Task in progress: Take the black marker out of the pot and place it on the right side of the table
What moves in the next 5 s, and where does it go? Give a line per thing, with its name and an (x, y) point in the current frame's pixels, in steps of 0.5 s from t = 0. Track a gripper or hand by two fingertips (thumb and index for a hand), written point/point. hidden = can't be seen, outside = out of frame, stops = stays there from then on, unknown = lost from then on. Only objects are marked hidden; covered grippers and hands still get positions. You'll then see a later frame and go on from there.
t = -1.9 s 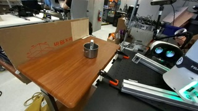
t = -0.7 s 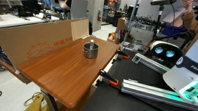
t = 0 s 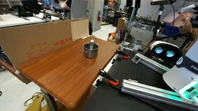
operator's hand: (180, 13)/(183, 16) (180, 19)/(182, 22) (178, 27)/(178, 30) (176, 31)/(176, 33) (176, 34)/(175, 38) (175, 36)/(174, 39) (175, 36)/(174, 40) (174, 36)/(173, 40) (174, 33)/(173, 37) (174, 30)/(173, 33) (173, 27)/(173, 31)
gripper: (137, 8)/(130, 7) (120, 22)/(110, 21) (108, 31)/(96, 29) (100, 37)/(87, 35) (96, 42)/(84, 41) (94, 43)/(82, 43) (94, 43)/(82, 43) (91, 45)/(83, 44) (88, 44)/(85, 44) (88, 44)/(85, 44) (88, 39)/(85, 39)

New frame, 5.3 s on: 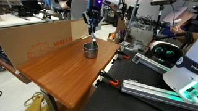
black and white marker: (94, 39) (104, 32) (109, 29) (109, 30) (106, 33) (103, 37) (100, 40) (99, 43) (98, 44) stops
operator's hand: (172, 25)/(172, 29) (169, 26)/(168, 30) (166, 30)/(167, 33) (163, 34)/(165, 37) outside outside outside outside outside outside outside
gripper: (93, 33)/(90, 32) (103, 26)/(101, 25) (108, 22)/(106, 22) (108, 27)/(105, 26) (106, 29)/(103, 29) (102, 34)/(100, 34) (100, 37)/(98, 37) (99, 41)/(97, 41) (99, 42)/(95, 43) (100, 40)/(91, 40) (99, 38)/(90, 39)

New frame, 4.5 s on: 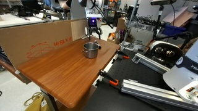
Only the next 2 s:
gripper: (100, 39)/(91, 40) (99, 38)/(90, 38) (100, 27)/(90, 26) (101, 16)/(91, 13) (103, 17)/(93, 14)

